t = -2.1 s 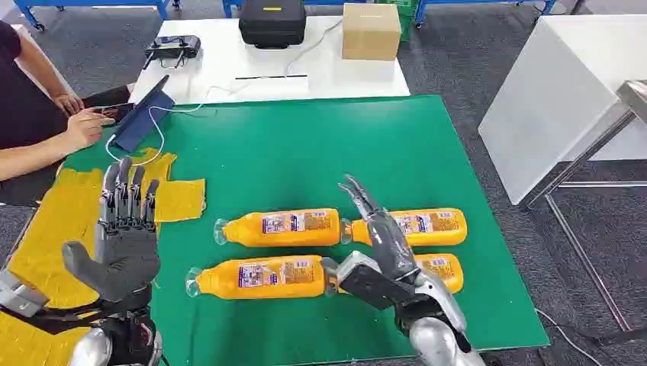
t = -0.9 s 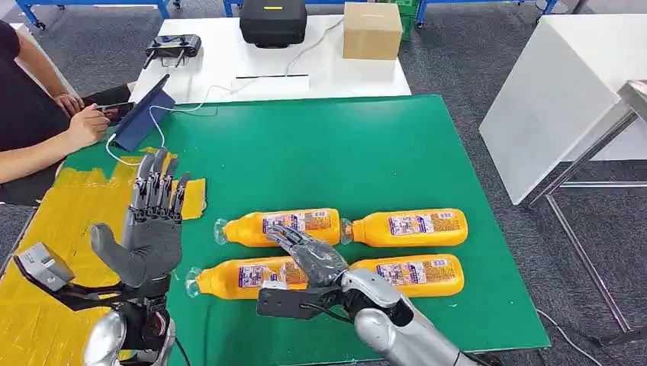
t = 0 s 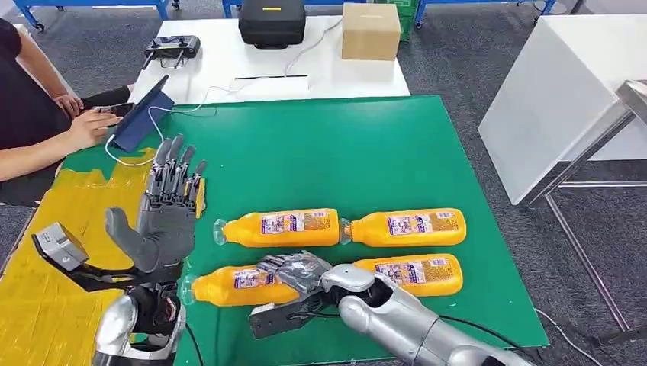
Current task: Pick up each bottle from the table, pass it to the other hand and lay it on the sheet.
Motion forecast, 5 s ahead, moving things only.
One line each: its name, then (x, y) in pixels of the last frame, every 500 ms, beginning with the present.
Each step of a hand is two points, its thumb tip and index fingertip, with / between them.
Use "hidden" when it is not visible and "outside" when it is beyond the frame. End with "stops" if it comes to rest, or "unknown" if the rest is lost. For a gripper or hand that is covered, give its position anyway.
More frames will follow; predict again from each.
orange detergent bottle: (256, 284) (253, 286) (255, 246) (266, 222) (259, 218) (235, 231) (208, 247) (197, 250) (153, 238) (135, 240) (154, 251)
left robot hand: (114, 210)/(165, 142) (122, 205)/(158, 138) (145, 205)/(116, 162) (177, 232)/(152, 177) (189, 259)/(179, 190) (197, 261)/(184, 198) (205, 258)/(185, 206) (213, 254)/(185, 207) (176, 249)/(153, 201) (159, 256)/(154, 211) (178, 268)/(187, 228)
right robot hand: (261, 307)/(258, 266) (257, 305)/(255, 267) (273, 283)/(275, 234) (286, 273)/(291, 212) (282, 270)/(285, 207) (264, 280)/(261, 216) (244, 293)/(233, 228) (243, 300)/(232, 234) (281, 279)/(287, 217) (293, 242)/(310, 192) (285, 206)/(309, 171)
human hand on the left: (99, 110)/(122, 118) (99, 111)/(121, 121) (98, 109)/(119, 118) (98, 109)/(119, 118) (89, 115)/(113, 129) (88, 116)/(110, 132) stops

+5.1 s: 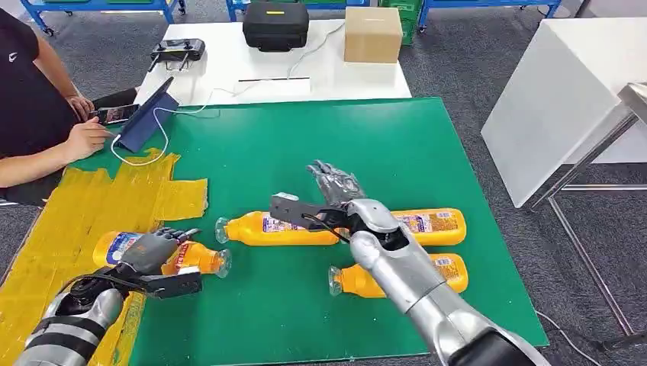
orange detergent bottle: (158, 254) (167, 255) (177, 257) (127, 235) (77, 213) (83, 165) (135, 80) (186, 65) (196, 74) stops
orange detergent bottle: (282, 227) (286, 231) (291, 236) (281, 213) (270, 191) (229, 194) (181, 222) (156, 243) (150, 254) (152, 244) (136, 249)
orange detergent bottle: (408, 227) (414, 228) (421, 230) (425, 229) (429, 229) stops
left robot hand: (182, 271)/(194, 232) (171, 246)/(185, 192) (154, 216)/(165, 151) (147, 234)/(147, 169) (140, 251)/(128, 187) (146, 248)/(136, 194) (179, 261)/(145, 199) (178, 265)/(154, 190) (171, 269)/(150, 219) (186, 253)/(148, 210) (142, 283)/(135, 217)
right robot hand: (283, 199)/(308, 167) (276, 227)/(302, 193) (283, 253)/(309, 215) (284, 242)/(307, 196) (286, 230)/(305, 177) (261, 237)/(272, 178) (226, 257)/(225, 200) (206, 276)/(203, 212) (197, 287)/(194, 220) (205, 298)/(205, 221) (257, 273)/(267, 192)
human hand on the left: (97, 118)/(112, 134) (99, 164)/(118, 167) (101, 220)/(123, 208) (93, 203)/(105, 203) (85, 186)/(87, 198) (90, 143)/(103, 162) (114, 58)/(136, 75) (175, 44)/(189, 62) (190, 54)/(199, 73) (145, 40)/(133, 12) (87, 97)/(94, 109)

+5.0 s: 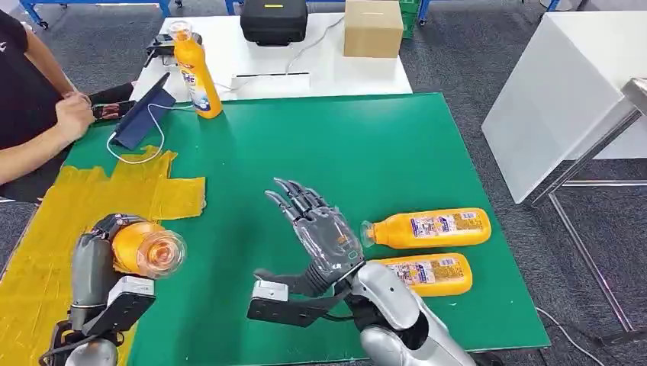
orange detergent bottle: (136, 249) (130, 275) (124, 297) (131, 290) (132, 286) (132, 285) (132, 283) (94, 252) (51, 207) (62, 168) (73, 128)
orange detergent bottle: (407, 277) (407, 277) (407, 277) (407, 277) (408, 279) (422, 275) (432, 273) stops
left robot hand: (142, 283)/(135, 217) (152, 309)/(153, 251) (152, 326)/(160, 268) (171, 303)/(173, 244) (164, 268)/(168, 208) (131, 264)/(143, 196) (115, 273)/(126, 202) (110, 272)/(121, 202) (105, 268)/(118, 198) (103, 263)/(119, 191) (101, 257)/(119, 184)
right robot hand: (257, 273)/(267, 192) (324, 288)/(328, 211) (425, 288)/(412, 218) (429, 306)/(416, 239) (423, 337)/(408, 269) (425, 337)/(408, 270) (425, 320)/(414, 255) (434, 317)/(426, 251) (446, 315)/(442, 251) (441, 308)/(445, 248) (435, 300)/(449, 245)
human hand on the left: (87, 97)/(94, 109) (99, 108)/(105, 117) (99, 109)/(106, 117) (97, 110)/(104, 118) (95, 109)/(102, 118) (90, 159)/(97, 168) (94, 227)/(89, 248) (68, 227)/(54, 250) (32, 187)/(22, 205) (41, 148)/(48, 167) (51, 109)/(75, 128)

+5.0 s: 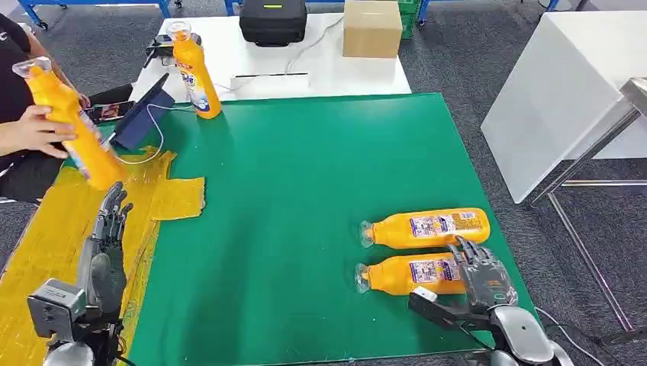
orange detergent bottle: (73, 128) (165, 98) (179, 93) stops
orange detergent bottle: (433, 274) (426, 280) (394, 267) (349, 246) (286, 217) (265, 211) (239, 204) (218, 217) (188, 235) (166, 247) (164, 244)
left robot hand: (101, 257)/(119, 184) (104, 244)/(123, 173) (87, 249)/(126, 185) (87, 256)/(137, 196) (159, 255)/(168, 184) (183, 258)/(161, 181) (190, 257)/(163, 183) (195, 257)/(168, 179) (192, 255)/(168, 177) (183, 264)/(154, 207) (190, 260)/(149, 211)
right robot hand: (435, 300)/(449, 245) (422, 305)/(429, 257) (402, 291)/(405, 248) (370, 268)/(370, 230) (311, 240)/(310, 202) (292, 237)/(293, 196) (275, 236)/(272, 182) (255, 245)/(253, 195) (219, 259)/(222, 210) (201, 274)/(199, 217) (222, 279)/(221, 213)
human hand on the left: (51, 109)/(75, 128) (159, 89)/(171, 103) (131, 84)/(141, 95) (84, 85)/(94, 94) (88, 101)/(101, 114) stops

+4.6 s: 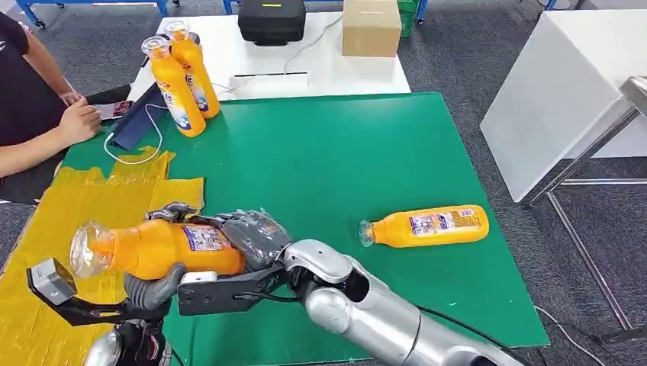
orange detergent bottle: (162, 250) (165, 243) (153, 242) (103, 269) (129, 269) (139, 262) (117, 254) (95, 246) (73, 239) (62, 207) (72, 175)
left robot hand: (181, 267)/(152, 214) (192, 258)/(149, 210) (188, 258)/(144, 214) (139, 293)/(144, 248) (162, 298)/(168, 240) (184, 267)/(185, 218) (175, 254)/(168, 202) (166, 241)/(151, 185) (158, 227)/(134, 168) (159, 224)/(137, 163) (160, 218)/(140, 157)
right robot hand: (198, 277)/(194, 218) (228, 280)/(227, 211) (276, 279)/(278, 203) (391, 260)/(395, 187) (430, 217)/(442, 165) (445, 236)/(455, 192) (448, 239)/(462, 195) (452, 242)/(468, 198) (455, 245)/(475, 201) (448, 243)/(467, 199) (435, 244)/(453, 201)
human hand on the left: (85, 99)/(99, 113) (87, 99)/(101, 113) (88, 99)/(101, 113) (88, 99)/(101, 113) (99, 102)/(112, 115) (98, 101)/(118, 111) (84, 140)/(94, 152) (70, 178)/(70, 192) (57, 216)/(47, 233) (43, 180)/(41, 202) (50, 144)/(60, 167)

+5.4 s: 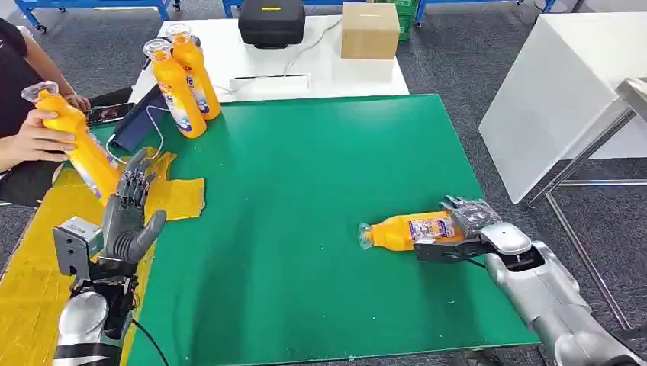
orange detergent bottle: (79, 150) (149, 112) (166, 110) stops
orange detergent bottle: (425, 230) (395, 224) (356, 196) (355, 184) (302, 199) (247, 228) (221, 251) (211, 260) (210, 264) (215, 265) (225, 264)
left robot hand: (162, 213)/(143, 152) (162, 211)/(149, 152) (145, 225)/(147, 169) (169, 245)/(158, 177) (192, 254)/(180, 180) (205, 264)/(197, 186) (218, 280)/(218, 199) (228, 299)/(241, 216) (227, 304)/(238, 233) (232, 302)/(240, 235) (240, 296)/(247, 235)
right robot hand: (425, 246)/(442, 203) (398, 245)/(417, 207) (360, 246)/(379, 204) (329, 238)/(361, 205) (291, 260)/(316, 215) (255, 296)/(273, 238) (239, 321)/(250, 258) (233, 329)/(241, 262) (231, 333)/(239, 264) (230, 330)/(241, 265) (228, 325)/(245, 265)
human hand on the left: (56, 114)/(75, 139) (136, 97)/(152, 114) (157, 96)/(171, 113) (112, 84)/(132, 101) (59, 84)/(78, 100) (88, 113)/(97, 126) stops

